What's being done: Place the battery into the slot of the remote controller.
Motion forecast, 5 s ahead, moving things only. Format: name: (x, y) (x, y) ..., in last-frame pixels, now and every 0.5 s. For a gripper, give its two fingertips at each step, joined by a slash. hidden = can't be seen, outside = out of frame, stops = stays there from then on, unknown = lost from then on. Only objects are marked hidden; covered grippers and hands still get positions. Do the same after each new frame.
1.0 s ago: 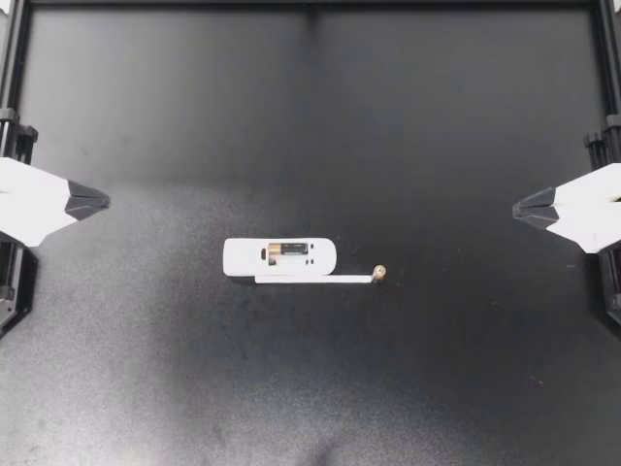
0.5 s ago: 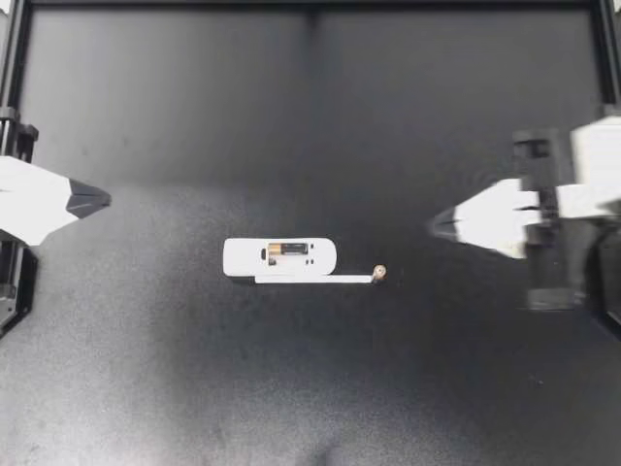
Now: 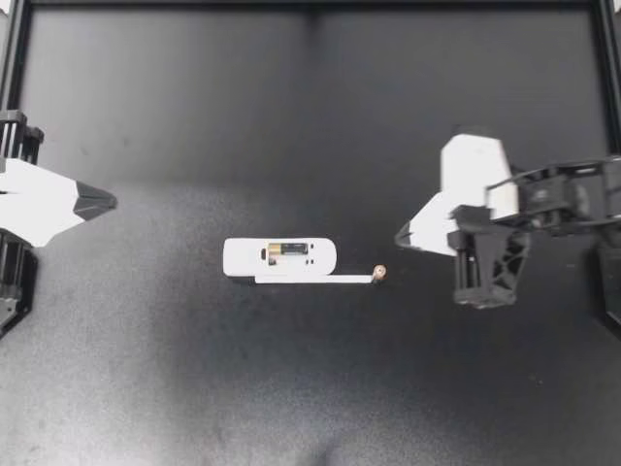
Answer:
black and copper battery: (377, 275) (377, 275) (377, 275) (377, 275) (377, 275) hidden (331, 258) (310, 257) (305, 254) (300, 254) (294, 258)
robot's left gripper: (93, 200)/(93, 200) (93, 200)/(93, 200) (94, 202)/(94, 202) (94, 202)/(94, 202) (94, 202)/(94, 202) (114, 210)/(114, 210) (187, 231)/(187, 231) (224, 246)/(224, 246) (226, 253)/(226, 253) stops
robot's right gripper: (405, 238)/(405, 238) (390, 274)/(390, 230) (382, 287)/(382, 244) (382, 289)/(381, 247) (382, 282)/(382, 253) (374, 271)/(374, 256) (335, 260)/(335, 244) (325, 262)/(326, 247) (320, 260)/(320, 246) (313, 260)/(314, 245) (311, 264)/(312, 250)

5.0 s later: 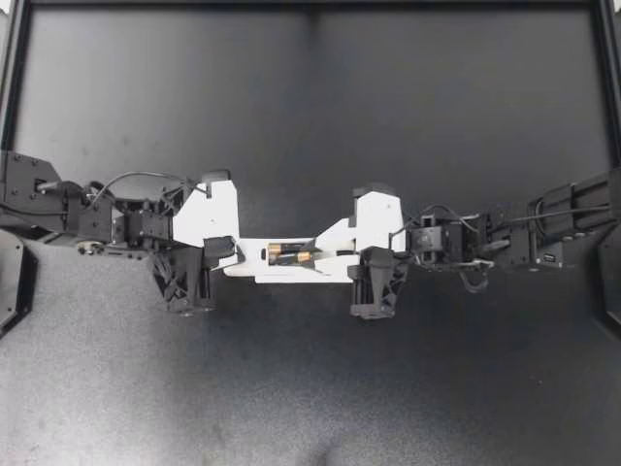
robot's left gripper: (228, 253)/(228, 253) (228, 253)/(228, 253) (228, 254)/(228, 254) (228, 254)/(228, 254) (228, 254)/(228, 254) (228, 254)/(228, 254) (228, 254)/(228, 254) (229, 254)/(229, 254) (267, 243)/(267, 243) (284, 254)/(284, 254) (284, 247)/(284, 247)
robot's right gripper: (311, 264)/(312, 250) (312, 266)/(313, 246) (303, 277)/(306, 238) (326, 242)/(329, 241) (325, 254)/(327, 254) (320, 247)/(322, 247) (312, 250)/(314, 250) (318, 255)/(319, 255) (336, 237)/(337, 236) (345, 229)/(347, 228) (345, 220)/(346, 219)

